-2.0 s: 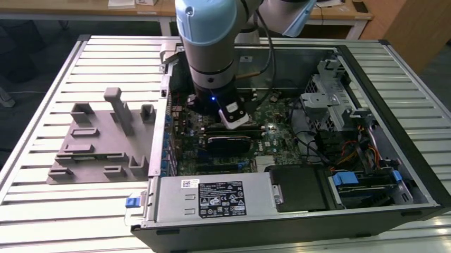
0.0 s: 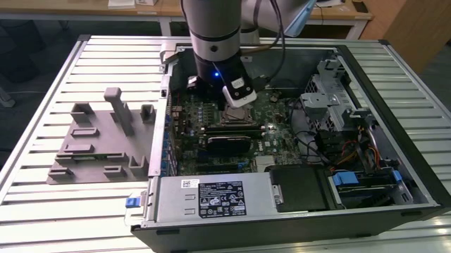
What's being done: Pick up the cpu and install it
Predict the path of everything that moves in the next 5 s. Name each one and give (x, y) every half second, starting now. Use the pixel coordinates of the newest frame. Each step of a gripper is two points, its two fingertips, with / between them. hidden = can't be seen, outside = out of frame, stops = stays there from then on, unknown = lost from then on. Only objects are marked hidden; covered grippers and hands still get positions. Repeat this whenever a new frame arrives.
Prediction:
gripper: (222, 111)/(222, 111) (226, 113)/(226, 113) (231, 115)/(231, 115) (234, 117)/(234, 117) (234, 119)/(234, 119) (233, 121)/(233, 121) (229, 123)/(229, 123) (228, 124)/(227, 124) stops

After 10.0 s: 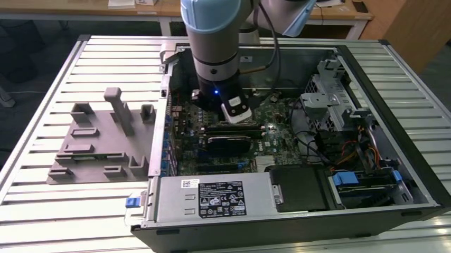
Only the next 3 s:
gripper: (223, 120)/(222, 120) (225, 117)/(225, 117) (228, 116)/(228, 116) (232, 117)/(232, 117) (236, 116)/(235, 116) stops

